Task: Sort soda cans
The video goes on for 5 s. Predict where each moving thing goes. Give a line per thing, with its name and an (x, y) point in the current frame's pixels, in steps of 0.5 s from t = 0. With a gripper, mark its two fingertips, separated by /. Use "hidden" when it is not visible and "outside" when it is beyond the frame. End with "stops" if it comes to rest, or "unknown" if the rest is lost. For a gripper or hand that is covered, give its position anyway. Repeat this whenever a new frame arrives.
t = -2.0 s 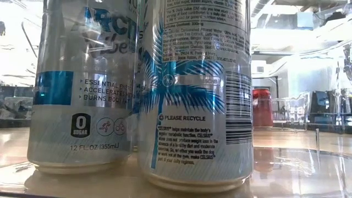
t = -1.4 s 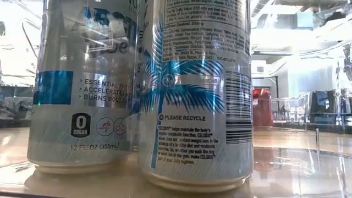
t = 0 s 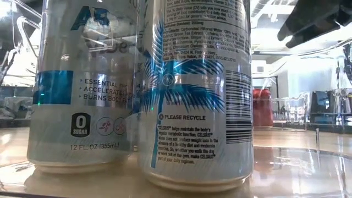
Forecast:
robot's left gripper: (177, 93)/(188, 88) (180, 95)/(191, 90) (177, 94)/(186, 91) (172, 88)/(177, 86) (177, 56)/(178, 51) (157, 42)/(153, 33) (157, 74)/(156, 70) (165, 78)/(167, 76) (166, 79)/(169, 77) (155, 75)/(163, 74) (152, 65)/(160, 63)
robot's right gripper: (277, 40)/(287, 46) (275, 45)/(285, 52) (270, 43)/(280, 49) (258, 52)/(269, 51) (226, 36)/(229, 42) (193, 55)/(190, 61) (185, 60)/(181, 72) (181, 73)/(178, 84) (181, 87)/(176, 94) (186, 76)/(183, 83) (235, 31)/(234, 41)

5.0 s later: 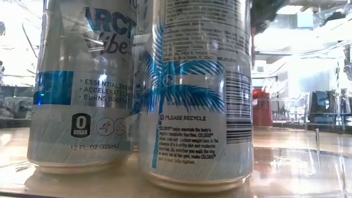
red soda can: (243, 51) (265, 71) (267, 83) (266, 99) (265, 106) stops
robot's left gripper: (152, 65)/(160, 63) (152, 66)/(160, 63) (152, 66)/(160, 63) (152, 66)/(160, 63) (150, 68)/(157, 65) (128, 71)/(134, 74) (81, 76)/(83, 80) (74, 77)/(73, 80) (72, 89)/(71, 93) (77, 91)/(77, 93) (83, 92)/(83, 92)
robot's right gripper: (235, 31)/(234, 41) (259, 57)/(262, 63) (260, 68)/(264, 72) (258, 86)/(264, 89) (255, 91)/(263, 95) (253, 67)/(259, 74) (250, 22)/(252, 33) (247, 26)/(249, 37) stops

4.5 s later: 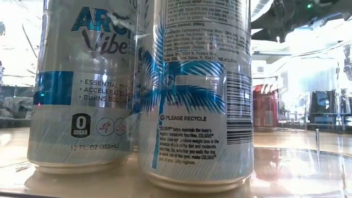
robot's left gripper: (77, 91)/(77, 93) (83, 92)/(83, 92) (102, 93)/(102, 93) (112, 94)/(112, 94) (119, 84)/(119, 84) (127, 74)/(127, 74) (126, 84)/(126, 84) (138, 83)/(138, 83) (142, 83)/(145, 80) (150, 60)/(156, 49) (131, 11)/(132, 3)
robot's right gripper: (247, 27)/(249, 37) (247, 27)/(249, 37) (247, 27)/(249, 37) (248, 28)/(249, 38) (248, 27)/(249, 38) (248, 27)/(249, 38) (249, 26)/(248, 37) (249, 27)/(249, 38) (249, 29)/(249, 40) (237, 32)/(237, 44) (217, 30)/(218, 46)

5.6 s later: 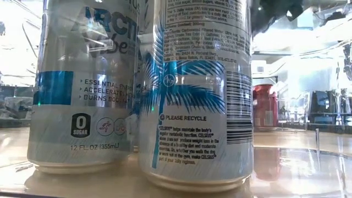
robot's left gripper: (131, 24)/(131, 20) (127, 39)/(128, 37) (114, 61)/(115, 60) (111, 79)/(112, 78) (115, 79)/(115, 79) (121, 65)/(122, 59) (125, 75)/(126, 66) (132, 82)/(133, 73) (128, 82)/(130, 77) (129, 76)/(130, 70) (121, 43)/(124, 37)
robot's right gripper: (203, 44)/(204, 61) (195, 52)/(198, 60) (167, 74)/(167, 77) (154, 73)/(154, 77) (170, 49)/(171, 57) (178, 46)/(178, 58) (182, 54)/(183, 65) (184, 57)/(185, 68) (185, 65)/(185, 75) stops

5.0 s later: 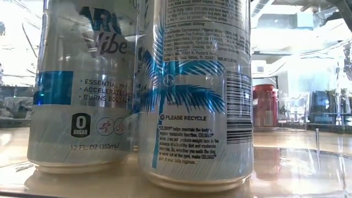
robot's left gripper: (121, 43)/(124, 37) (101, 41)/(105, 36) (89, 74)/(95, 72) (89, 80)/(95, 78) (91, 64)/(97, 58) (112, 46)/(113, 38) (114, 40)/(115, 33) (120, 46)/(121, 36) (114, 64)/(112, 54) (112, 67)/(107, 60) (117, 75)/(113, 71)
robot's right gripper: (184, 65)/(185, 75) (184, 65)/(184, 75) (170, 61)/(172, 72) (144, 43)/(148, 54) (135, 69)/(143, 79) (153, 56)/(158, 67) (185, 32)/(191, 40) (230, 37)/(234, 49) (231, 44)/(230, 57) (222, 46)/(222, 59) (221, 46)/(221, 58)

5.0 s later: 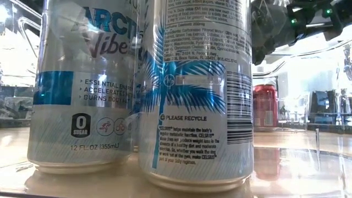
robot's left gripper: (117, 75)/(113, 71) (120, 43)/(117, 37) (88, 36)/(87, 28) (78, 63)/(78, 57) (77, 72)/(78, 70) (78, 73)/(80, 69) (100, 31)/(97, 27) (129, 58)/(124, 62) (136, 92)/(129, 96) (139, 112)/(132, 119) (135, 117)/(131, 121)
robot's right gripper: (221, 46)/(221, 58) (221, 45)/(221, 57) (222, 48)/(222, 60) (222, 48)/(222, 60) (221, 50)/(222, 61) (221, 50)/(222, 60) (221, 50)/(221, 60) (220, 49)/(221, 60) (221, 54)/(222, 64) (222, 57)/(223, 67) (222, 59)/(224, 68)

